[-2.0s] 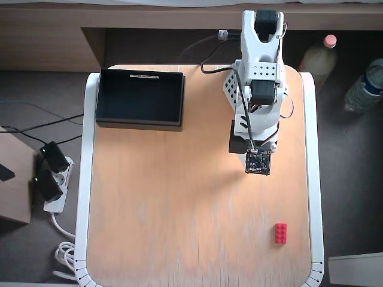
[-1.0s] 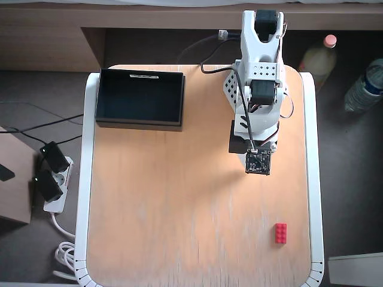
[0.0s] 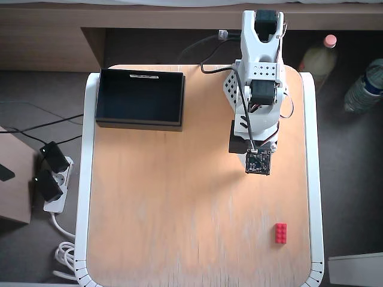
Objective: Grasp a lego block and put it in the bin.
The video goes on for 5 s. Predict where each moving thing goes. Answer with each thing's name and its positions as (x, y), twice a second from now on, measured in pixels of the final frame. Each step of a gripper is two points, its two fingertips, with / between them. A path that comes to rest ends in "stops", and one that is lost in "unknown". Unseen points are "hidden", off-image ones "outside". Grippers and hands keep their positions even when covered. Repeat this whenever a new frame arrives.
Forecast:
gripper: (251, 215)/(251, 215) (251, 215)/(251, 215) (251, 215)/(251, 215) (246, 218)/(246, 218) (243, 233)/(243, 233) (248, 268)/(248, 268) outside outside outside outside outside

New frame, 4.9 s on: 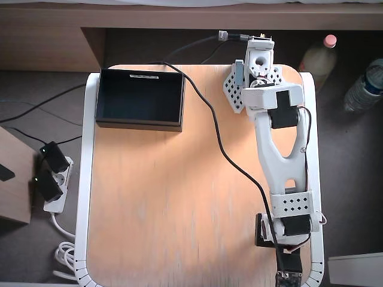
red lego block: hidden hidden hidden hidden hidden hidden (149, 164) (136, 135) (135, 105) (136, 96) (137, 93)
gripper: outside outside outside outside outside outside (93, 221)/(96, 220) (54, 158)/(58, 158) (44, 108)/(48, 110) (48, 91)/(53, 94) (47, 84)/(50, 87)

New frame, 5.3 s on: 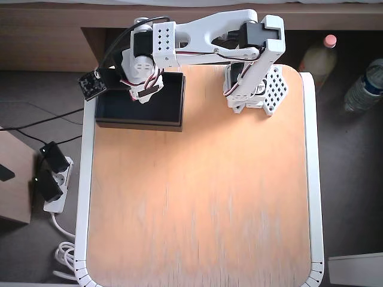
gripper: (52, 88)/(56, 91) (55, 85)/(65, 90) (51, 83)/(60, 89) (75, 150)/(76, 150) (162, 230)/(162, 230) (226, 234)/(226, 234) (248, 219)/(248, 219) (251, 216)/(251, 216) stops

